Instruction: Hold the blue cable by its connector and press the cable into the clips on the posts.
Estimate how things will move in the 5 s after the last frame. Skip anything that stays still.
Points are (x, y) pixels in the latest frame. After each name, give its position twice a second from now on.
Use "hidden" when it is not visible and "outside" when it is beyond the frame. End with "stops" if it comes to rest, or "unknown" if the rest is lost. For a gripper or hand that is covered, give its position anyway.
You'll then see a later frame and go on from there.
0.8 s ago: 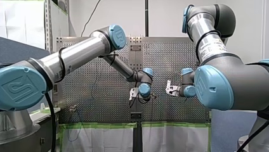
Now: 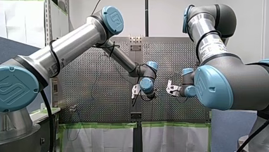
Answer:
robot's left gripper: (152, 95) (153, 94) (154, 96) (154, 97) (153, 98) (155, 93) (147, 86) (144, 82) (138, 77) (129, 74) (123, 71)
robot's right gripper: (173, 93) (173, 93) (173, 93) (173, 93) (173, 93) (173, 93) (173, 93) (173, 93) (173, 93) (174, 93) (178, 90)

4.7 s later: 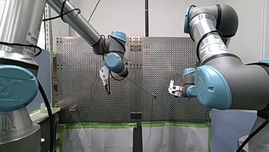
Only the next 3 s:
thin blue cable: (121, 74) (124, 75) (127, 77) (129, 78) stops
robot's left gripper: (125, 72) (121, 70) (115, 75) (116, 82) stops
robot's right gripper: (175, 93) (179, 86) (180, 74) (179, 64) stops

